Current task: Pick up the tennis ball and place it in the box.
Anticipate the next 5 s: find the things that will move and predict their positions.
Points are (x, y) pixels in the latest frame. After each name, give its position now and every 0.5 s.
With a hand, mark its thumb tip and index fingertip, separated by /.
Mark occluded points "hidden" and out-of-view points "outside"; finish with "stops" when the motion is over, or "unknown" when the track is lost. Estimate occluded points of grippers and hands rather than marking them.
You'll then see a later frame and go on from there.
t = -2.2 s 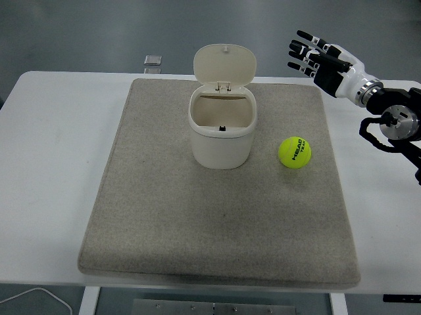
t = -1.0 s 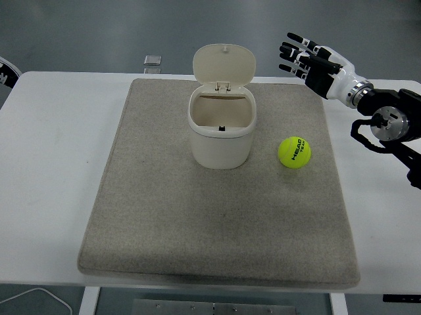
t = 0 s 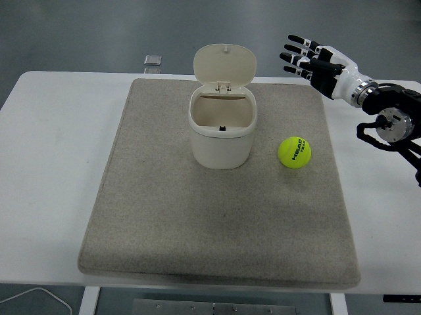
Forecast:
yellow tennis ball: (295, 152) (295, 152) (295, 152) (295, 152) (295, 152) (295, 152) (294, 152) (291, 151) (288, 152) (295, 150) (309, 122)
black and white robot hand: (281, 56)/(289, 37) (288, 77)/(291, 48) (306, 115)/(296, 78) (313, 147)/(295, 107) (303, 167)/(284, 129) (298, 172)/(280, 134) (296, 167)/(279, 133) (291, 167)/(276, 137) (287, 167)/(273, 140) (295, 165)/(279, 138) (309, 139)/(291, 109)

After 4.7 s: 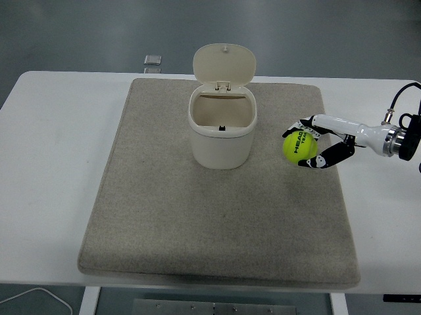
yellow tennis ball: (300, 148) (313, 108) (263, 97) (238, 97) (217, 98) (227, 103) (230, 102) (229, 110) (232, 124) stops
black and white robot hand: (299, 163)/(284, 136) (313, 126)/(294, 95) (265, 115)/(242, 83) (240, 115)/(216, 83) (218, 115)/(197, 85) (227, 120)/(207, 92) (229, 119)/(210, 91) (231, 120)/(208, 79) (235, 120)/(209, 76) (269, 117)/(238, 73) (304, 112)/(277, 69)

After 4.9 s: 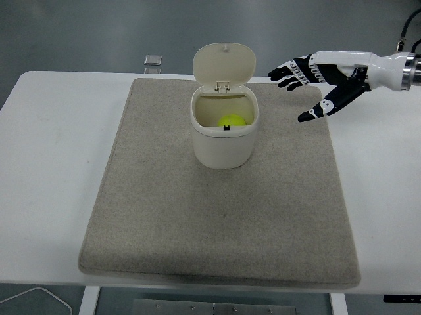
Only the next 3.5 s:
black and white robot hand: (299, 119)/(269, 75) (324, 85)/(309, 45) (324, 54)/(322, 18) (324, 33)/(331, 8) (319, 27)/(329, 12) (315, 30)/(325, 17) (313, 31)/(324, 20) (312, 31)/(324, 20)

